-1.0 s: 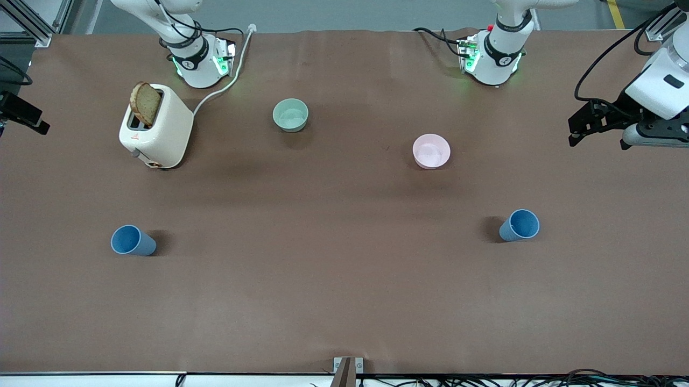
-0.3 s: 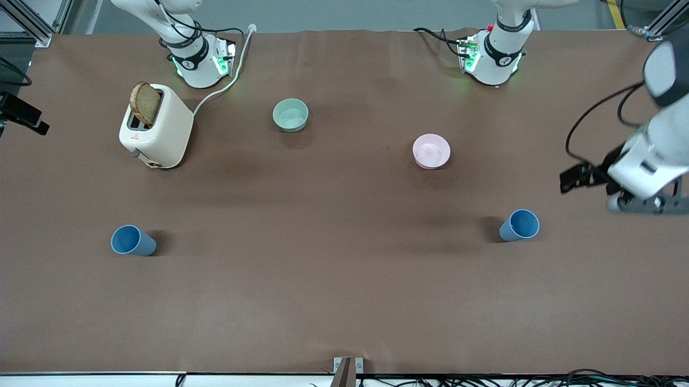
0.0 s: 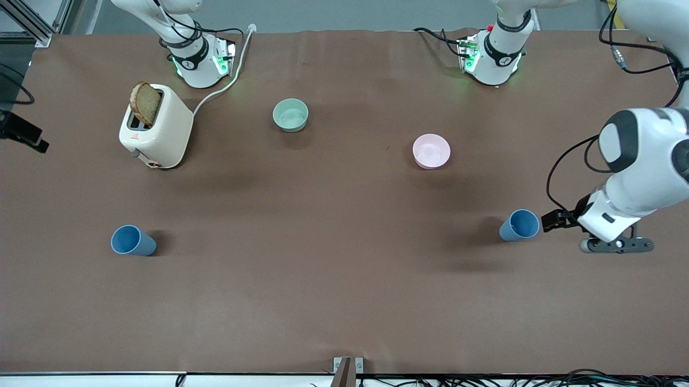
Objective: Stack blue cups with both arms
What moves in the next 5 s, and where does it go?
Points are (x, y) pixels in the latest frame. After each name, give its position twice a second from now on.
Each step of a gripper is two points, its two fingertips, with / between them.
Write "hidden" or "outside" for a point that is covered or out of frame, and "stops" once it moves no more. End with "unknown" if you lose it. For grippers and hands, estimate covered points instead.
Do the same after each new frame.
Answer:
blue cup: (519, 226) (519, 226) (515, 224) (479, 210) (442, 196) (378, 181) (343, 192) (343, 200) stops
blue cup: (134, 241) (134, 241) (133, 241) (133, 241) (132, 241) (124, 241) (150, 234) (211, 229) (286, 200) (339, 180) (347, 183)
robot's left gripper: (547, 229)/(583, 229) (543, 229)/(576, 229) (532, 228)/(559, 228) (524, 224)/(535, 224) (487, 200)/(489, 200) (386, 175)/(388, 175) (352, 191)/(354, 191) (346, 201)/(360, 199) (417, 197)/(456, 190) (528, 156)/(578, 151) (562, 148)/(613, 147)
robot's right gripper: outside/(45, 148) (44, 221)/(80, 222) (85, 237)/(117, 237) (98, 240)/(127, 239) (119, 240)/(126, 240) (109, 245)/(110, 245) (128, 237)/(129, 237) (199, 229)/(200, 229) (274, 200)/(275, 201) (329, 178)/(330, 178) (333, 182)/(334, 183)

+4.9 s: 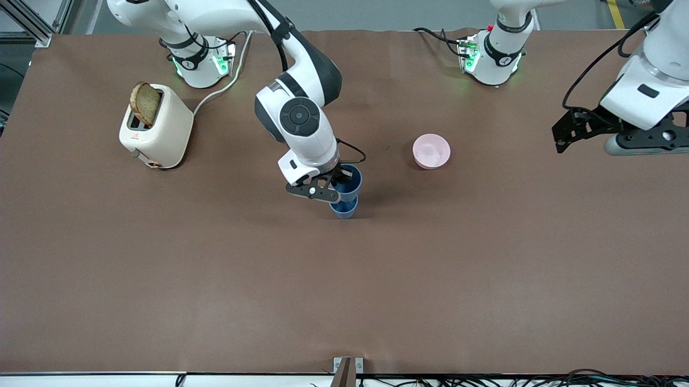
blue cup: (347, 183) (348, 185) (349, 186) (349, 187) (348, 187) (348, 187) (345, 188) (343, 194) stops
robot's left gripper: (559, 150)/(610, 148) (572, 131)/(620, 130) (566, 127)/(614, 126) stops
robot's right gripper: (333, 182)/(334, 182) (334, 184)/(335, 184) (334, 185)/(335, 185) (335, 187)/(336, 188) (334, 186)/(335, 186) (334, 186)/(335, 186) (327, 185)/(329, 185) (328, 185)/(330, 186) (324, 187)/(338, 190) (234, 196)/(270, 206) (77, 170)/(117, 180)

